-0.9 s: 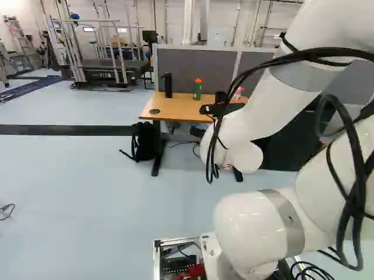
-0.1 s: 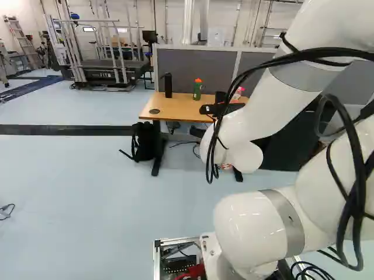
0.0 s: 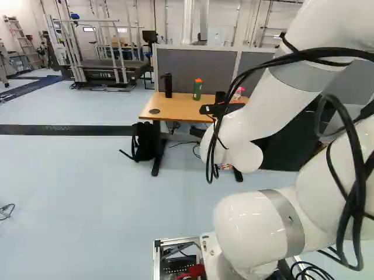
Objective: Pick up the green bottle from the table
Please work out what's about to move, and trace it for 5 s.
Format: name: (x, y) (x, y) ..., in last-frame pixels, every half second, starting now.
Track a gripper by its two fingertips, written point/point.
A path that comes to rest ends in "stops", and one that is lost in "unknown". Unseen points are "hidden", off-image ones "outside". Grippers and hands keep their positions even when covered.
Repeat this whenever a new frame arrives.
green bottle with orange cap: (198, 89) (199, 92) (206, 96) (212, 101) (211, 107) (205, 114) (201, 116) (201, 117) hidden (201, 117) (201, 117)
robot's right gripper: (191, 125)/(217, 124) (191, 125)/(217, 124) (191, 125)/(217, 124) (191, 125)/(217, 124) (191, 125)/(217, 124) (191, 125)/(217, 124) (188, 122)/(213, 121) (187, 118)/(210, 117) (189, 119)/(211, 119) (189, 119)/(211, 121) (189, 117)/(208, 119)

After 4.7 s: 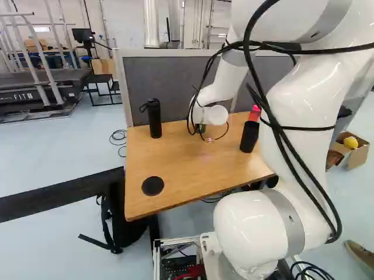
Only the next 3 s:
robot's right gripper: (189, 118)/(210, 120) (193, 117)/(204, 119) (196, 115)/(198, 115) (192, 112)/(195, 112) (189, 110)/(192, 111) (189, 112)/(193, 112) (194, 115)/(197, 115)

